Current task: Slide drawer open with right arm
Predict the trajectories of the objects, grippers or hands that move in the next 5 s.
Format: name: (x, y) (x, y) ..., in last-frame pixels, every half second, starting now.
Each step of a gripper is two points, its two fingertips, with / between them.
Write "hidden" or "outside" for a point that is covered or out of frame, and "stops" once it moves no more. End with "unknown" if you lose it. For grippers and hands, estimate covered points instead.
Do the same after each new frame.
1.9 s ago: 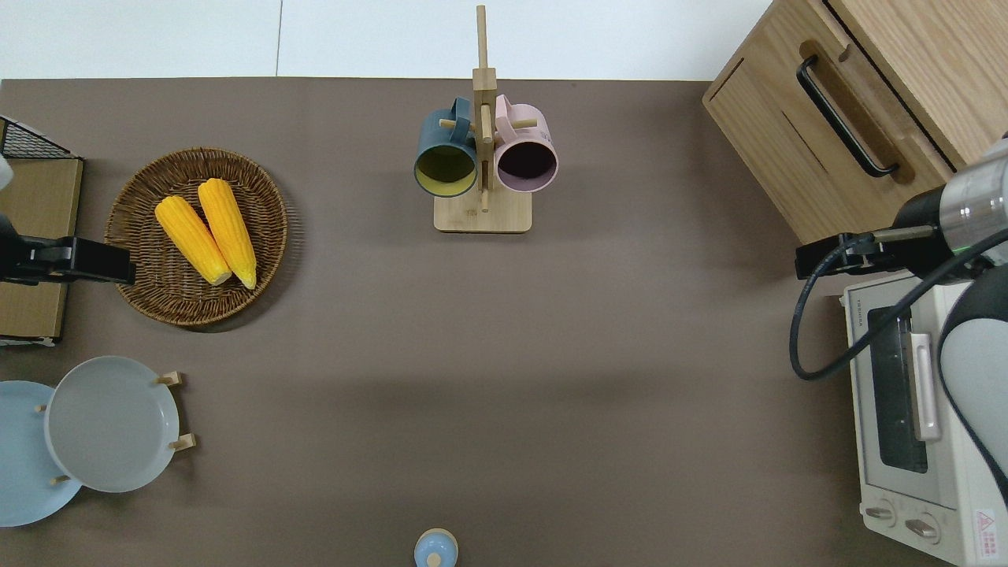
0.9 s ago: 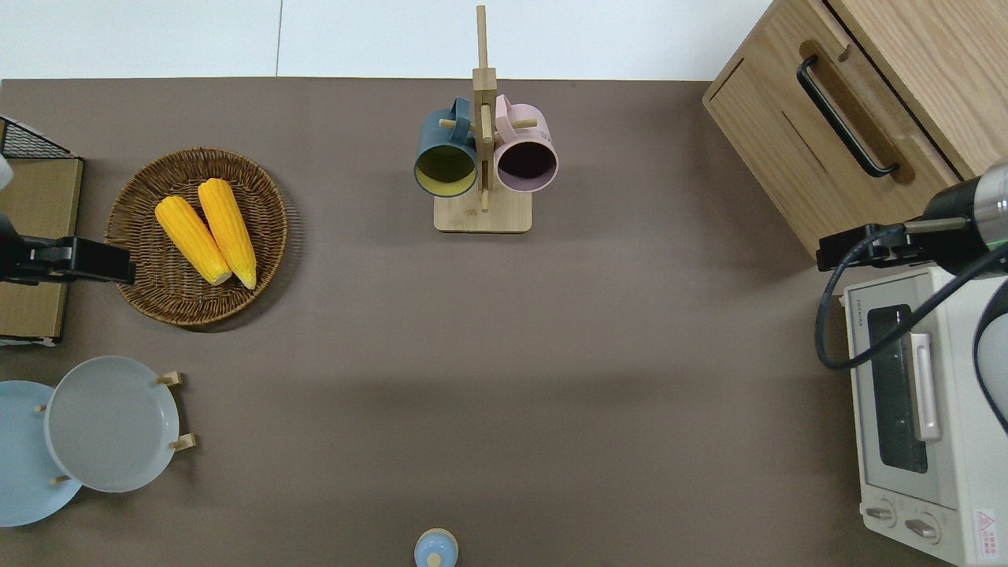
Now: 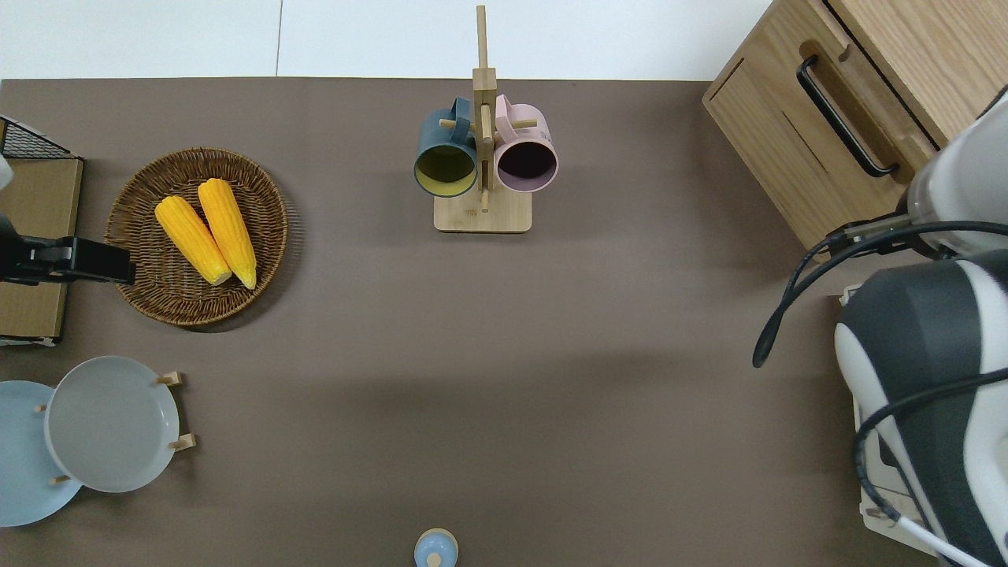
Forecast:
wooden drawer with black handle: (942, 74) (942, 74) (942, 74) (942, 74) (942, 74) (942, 74) (942, 74) (941, 74) (936, 77) (928, 82) (900, 97)
small green carton: hidden hidden hidden hidden hidden hidden hidden hidden (912, 109) (907, 112) (880, 126)
right gripper: (835, 236)/(838, 255) (894, 174)/(898, 190) (888, 125)/(894, 139) (877, 80)/(884, 92) (862, 77)/(868, 88) (858, 78)/(862, 89) (855, 87)/(859, 98) (843, 100)/(849, 111) (834, 108)/(839, 118) (826, 113)/(831, 123) (796, 130)/(802, 139)

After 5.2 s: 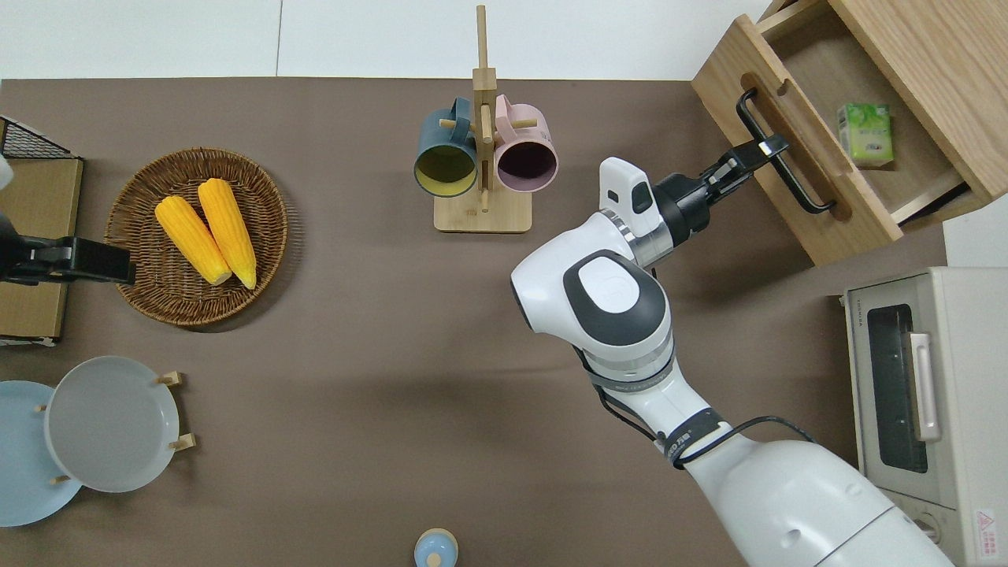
wooden drawer with black handle: (885, 106) (839, 133) (813, 148) (790, 163) (780, 170) stops
small green carton: (866, 134) (820, 162) (795, 176) (773, 191) (762, 198) stops
right gripper: (780, 139)/(786, 148) (727, 169)/(734, 179) (698, 186)/(704, 195) (673, 202)/(680, 211) (661, 208)/(668, 217) (660, 208)/(666, 217) (658, 197)/(665, 208) (647, 216)/(653, 227) (645, 226)/(650, 238) (644, 236)/(648, 248) (690, 235)/(694, 250)

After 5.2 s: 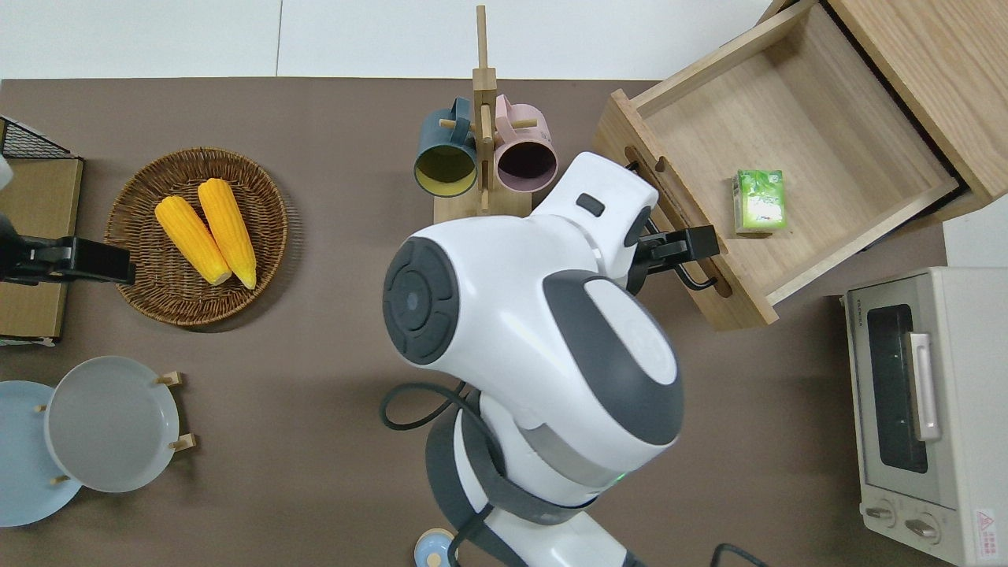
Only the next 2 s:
right gripper: (713, 233)/(717, 250) (751, 222)/(754, 240) (758, 227)/(761, 247) (769, 228)/(772, 253) (801, 256)/(802, 280)

